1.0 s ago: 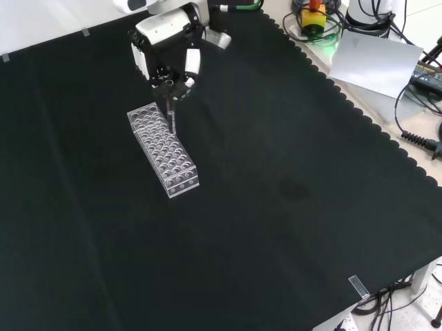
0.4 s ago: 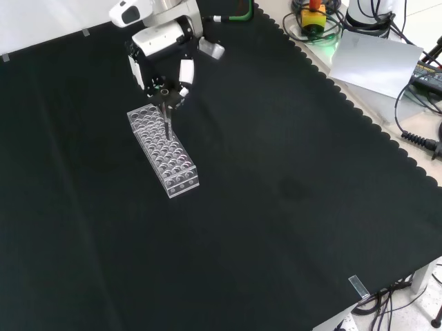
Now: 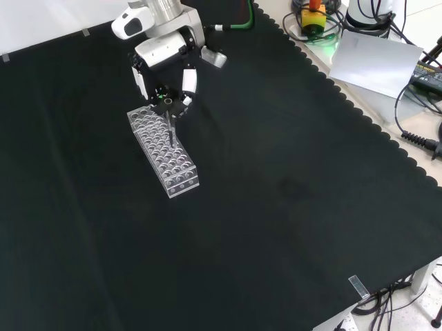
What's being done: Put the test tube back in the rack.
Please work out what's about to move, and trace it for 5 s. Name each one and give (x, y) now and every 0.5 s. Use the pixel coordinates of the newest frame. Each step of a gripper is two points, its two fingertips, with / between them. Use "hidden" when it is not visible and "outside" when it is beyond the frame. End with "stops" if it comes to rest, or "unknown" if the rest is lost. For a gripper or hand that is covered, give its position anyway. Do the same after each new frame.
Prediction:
clear glass test tube: (171, 124) (171, 132) (170, 135) (168, 138) (167, 141) (169, 143) (170, 143) (168, 147) (167, 149) (168, 153) (172, 158)
robot gripper: (162, 110)/(175, 112) (161, 119)/(174, 120) (160, 123)/(172, 124) (158, 126)/(170, 126) (157, 128)/(169, 129) (160, 131)/(172, 131) (161, 131)/(173, 132) (158, 134)/(170, 135) (157, 136)/(168, 138) (158, 142)/(169, 143) (163, 147)/(174, 148)

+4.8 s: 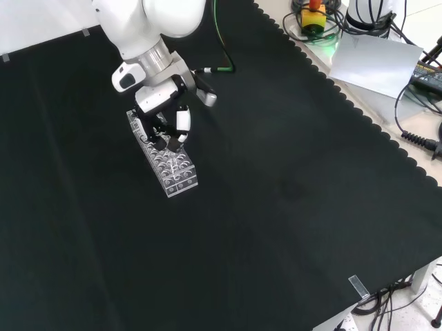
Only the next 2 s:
robot gripper: (161, 146)/(172, 148) (165, 149)/(176, 150) (151, 142)/(174, 139) (138, 134)/(172, 128) (127, 128)/(170, 120)

